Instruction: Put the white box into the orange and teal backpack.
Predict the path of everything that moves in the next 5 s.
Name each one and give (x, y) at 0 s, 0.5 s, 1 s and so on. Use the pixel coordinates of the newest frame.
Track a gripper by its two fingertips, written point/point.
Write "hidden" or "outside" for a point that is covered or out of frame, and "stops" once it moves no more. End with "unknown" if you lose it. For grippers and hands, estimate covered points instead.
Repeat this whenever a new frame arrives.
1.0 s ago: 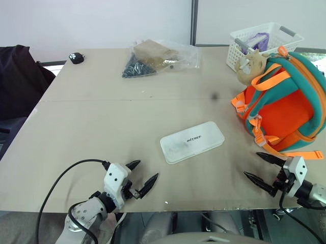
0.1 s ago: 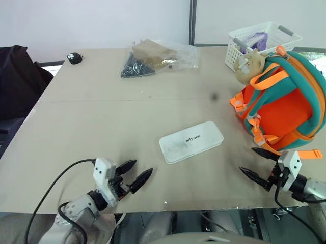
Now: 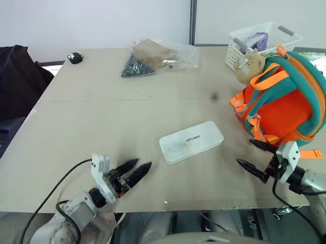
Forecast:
white flat box: (192, 142) (192, 142) (195, 138) (184, 138) (166, 129) (156, 114) (147, 99) (140, 89) hidden hidden hidden
orange and teal backpack: (283, 101) (286, 99) (285, 100) (284, 101) (279, 99) (271, 96) (264, 94) (251, 93) (245, 93) (240, 93) (239, 95)
tan plush keychain: (250, 67) (256, 63) (254, 64) (251, 65) (245, 64) (234, 64) (223, 63) (202, 77) (201, 74) (200, 71) (205, 67)
left gripper: (139, 159)/(152, 162) (163, 152)/(166, 149) (174, 143)/(179, 139) (174, 140)/(178, 137) (157, 132)/(160, 129) (147, 118)/(150, 115) (137, 105)/(140, 102) (141, 94)/(143, 92) (169, 93)/(171, 92) (197, 91)/(200, 91) (213, 88)/(218, 91)
right gripper: (236, 159)/(249, 140) (224, 126)/(242, 106) (223, 127)/(238, 109) (213, 130)/(228, 112) (215, 132)/(239, 115) (216, 113)/(229, 100) (216, 93)/(219, 84) (207, 94)/(204, 89) (213, 93)/(210, 88) (219, 92)/(216, 87) (217, 92)/(214, 87)

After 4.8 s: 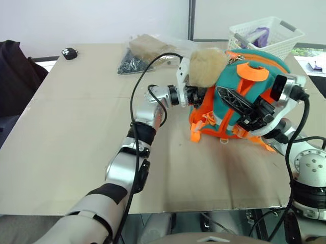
orange and teal backpack: (239, 95) (238, 95) (236, 96) (235, 96) (235, 97) (234, 100) (232, 100) (230, 94) (229, 91) stops
tan plush keychain: (207, 67) (202, 68) (198, 68) (194, 67) (190, 73) (184, 100) (176, 116) (173, 100) (173, 102) (171, 107) (169, 113)
left gripper: (220, 94)/(222, 95) (204, 80)/(212, 86) (188, 67)/(201, 77) (182, 62)/(196, 69) (183, 69)/(189, 70) (179, 96)/(183, 96) (173, 112)/(176, 112) (168, 96)/(172, 97) (167, 97)/(171, 98) (166, 103)/(169, 104) (164, 109)/(168, 110)
right gripper: (219, 91)/(215, 86) (215, 93)/(212, 88) (212, 94)/(209, 89) (210, 94)/(207, 89) (210, 94)/(207, 88) (209, 94)/(206, 89) (208, 95)/(205, 89) (207, 91)/(204, 86) (211, 78)/(209, 72) (220, 62)/(220, 56) (230, 47)/(230, 40)

